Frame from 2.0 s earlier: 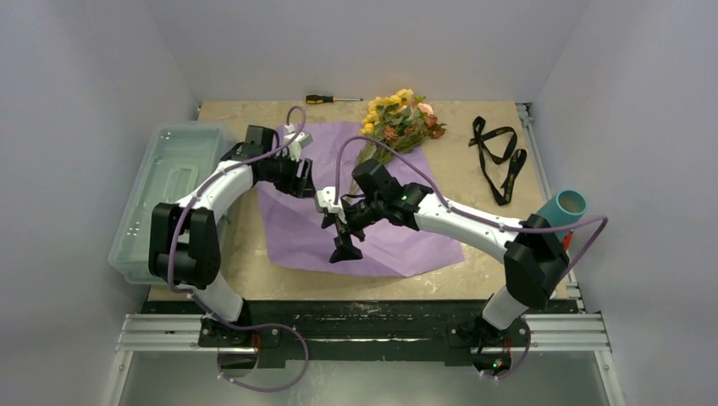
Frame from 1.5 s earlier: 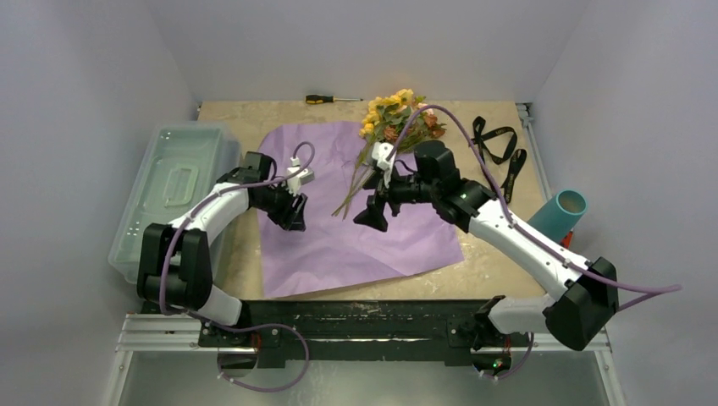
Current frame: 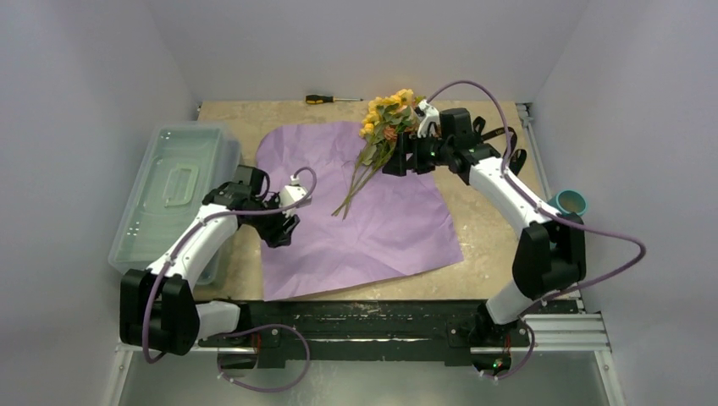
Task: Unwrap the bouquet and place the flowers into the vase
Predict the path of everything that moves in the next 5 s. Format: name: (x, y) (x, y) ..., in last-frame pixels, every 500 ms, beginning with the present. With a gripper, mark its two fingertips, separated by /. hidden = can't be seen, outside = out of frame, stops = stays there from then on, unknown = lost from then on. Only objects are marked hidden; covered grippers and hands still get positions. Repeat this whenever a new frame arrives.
yellow flower stem: (377, 141) (377, 141) (377, 141) (378, 143) (380, 137) (389, 112) (396, 104) (398, 96) stops
robot's left gripper: (283, 230)/(291, 242) (324, 164)/(336, 173) (347, 171)/(355, 173) (354, 176)/(357, 176) (359, 162)/(360, 162) (359, 134)/(360, 134) (364, 135)/(365, 135) (365, 145)/(371, 148) (362, 145)/(369, 148) (369, 146)/(373, 147) (374, 144)/(374, 144)
robot's right gripper: (384, 169)/(404, 166) (378, 140)/(395, 143) (377, 137)/(393, 139) (379, 134)/(396, 136) (378, 135)/(393, 137) (371, 125)/(387, 131) (372, 114)/(381, 122) (373, 114)/(373, 115) stops

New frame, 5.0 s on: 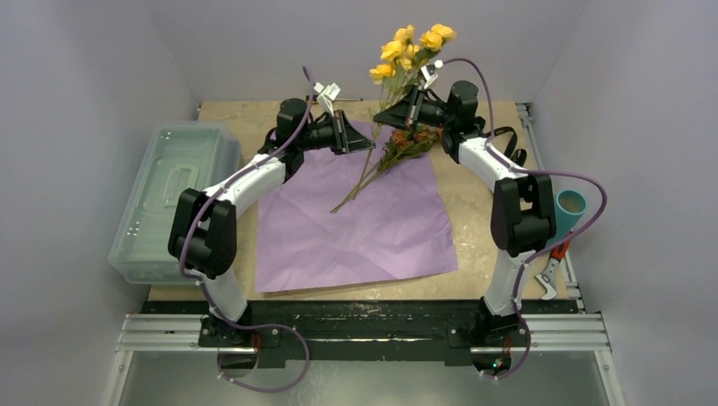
yellow flower stem: (401, 93) (404, 85) (410, 73) (481, 57) (576, 78) (648, 98) (648, 114) (639, 125) (615, 132) (592, 135) (594, 137)
robot's right gripper: (374, 117)/(374, 117) (375, 120)/(376, 119) (381, 120)/(381, 119) (442, 90)/(443, 89) (548, 95)/(550, 95) (614, 130)/(616, 131) (623, 133)/(624, 134) (589, 163)/(590, 164) (574, 171)/(589, 178) (560, 176)/(592, 194) (526, 165)/(561, 175)

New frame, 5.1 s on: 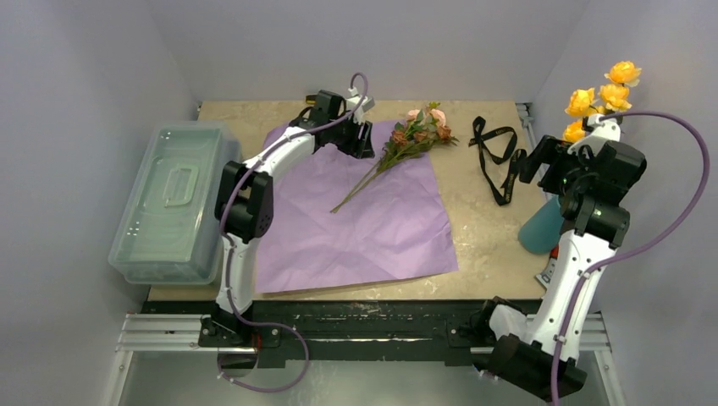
rust-orange rose stem: (396, 158) (396, 158) (397, 157) (400, 132) (403, 106) (415, 90) (445, 99) (451, 99) (482, 95) (547, 91) (586, 102)
robot's left gripper: (364, 150)/(374, 155) (378, 170)/(384, 176) (378, 173)/(383, 178) (383, 172)/(384, 172) (388, 130)/(389, 130) (397, 125)/(398, 126) (419, 136)/(419, 137) (424, 143)/(425, 145) (408, 135)/(418, 151) (399, 135)/(411, 150) (401, 131)/(413, 146)
robot's right gripper: (522, 162)/(556, 171) (496, 154)/(528, 156) (494, 151)/(526, 153) (489, 146)/(519, 148) (483, 142)/(512, 143) (457, 132)/(478, 133) (440, 113)/(453, 114) (445, 108)/(445, 108) (465, 111)/(466, 110) (542, 109)/(543, 109) (615, 115)/(617, 115)

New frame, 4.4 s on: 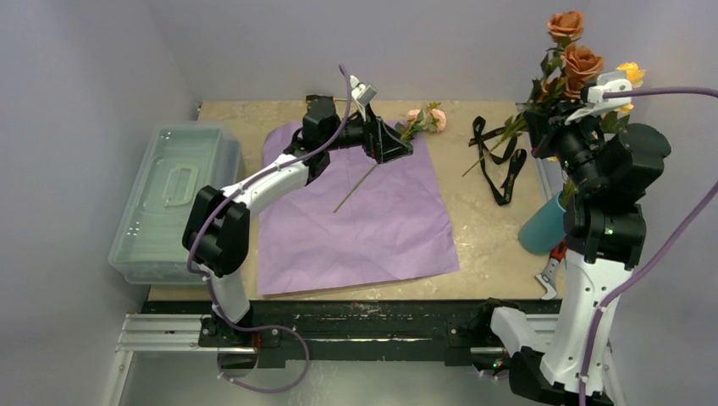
rust-orange rose stem: (542, 90) (581, 101) (620, 112) (597, 141) (582, 157) (573, 165) (570, 168) stops
peach-pink flower stem: (396, 150) (396, 150) (396, 150) (396, 150) (396, 150) (396, 150) (396, 150) (394, 146) (391, 123) (388, 100) (400, 91)
robot's left gripper: (400, 135)/(412, 150) (401, 132)/(413, 147) (404, 132)/(416, 146) (404, 133)/(417, 146) (398, 135)/(415, 146) (379, 149)/(397, 159) (373, 152)/(389, 165) (377, 157)/(385, 164) (382, 159)/(383, 159) (381, 121)/(382, 121) (383, 100)/(384, 101)
robot's right gripper: (530, 110)/(532, 109) (609, 114)/(611, 114) (619, 129)/(621, 129) (592, 157)/(594, 158) (571, 170)/(575, 171) (549, 180)/(578, 184) (544, 166)/(587, 172) (537, 141)/(586, 143) (517, 128)/(557, 125) (481, 112)/(513, 106) (456, 89)/(479, 87)

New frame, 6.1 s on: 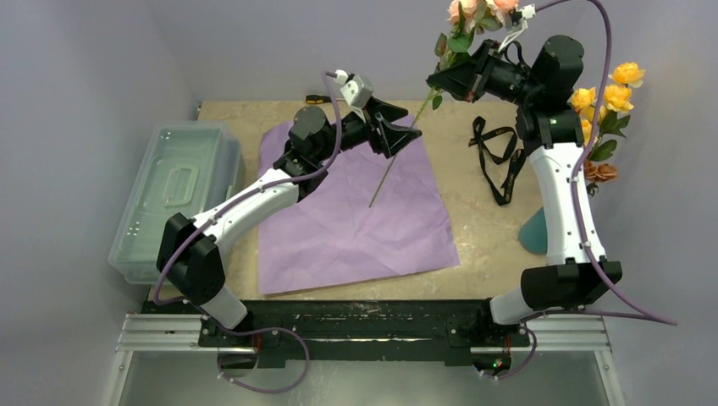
peach-pink flower stem: (441, 81) (499, 81) (537, 87) (560, 98) (578, 110) (566, 123) (567, 137) (571, 144) (549, 152) (547, 157) (549, 161)
robot's left gripper: (407, 111)/(420, 130) (389, 110)/(410, 128) (393, 113)/(413, 128) (402, 110)/(421, 125) (407, 113)/(426, 127) (408, 112)/(426, 127) (408, 113)/(427, 127) stops
robot's right gripper: (430, 76)/(431, 76) (464, 84)/(465, 83) (540, 112)/(542, 111) (575, 117)/(578, 116) (582, 124)/(584, 123) (570, 131)/(572, 130) (569, 143)/(571, 143) (573, 153)/(575, 153) (555, 160)/(590, 164) (550, 169)/(586, 173) (561, 176)/(571, 178)

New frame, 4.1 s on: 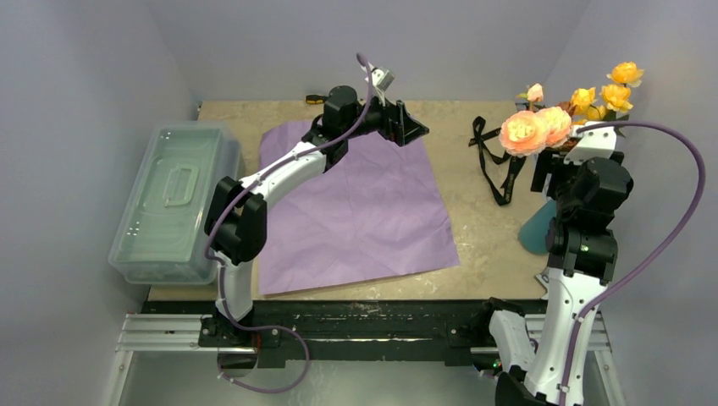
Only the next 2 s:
robot's left gripper: (409, 115)/(428, 129) (409, 118)/(428, 131) (408, 118)/(427, 131) (385, 125)/(405, 131) (326, 138)/(354, 146)
robot's right gripper: (548, 166)/(591, 171) (559, 170)/(578, 172) (550, 178)/(577, 181) (524, 195)/(571, 189) (495, 219)/(534, 204)

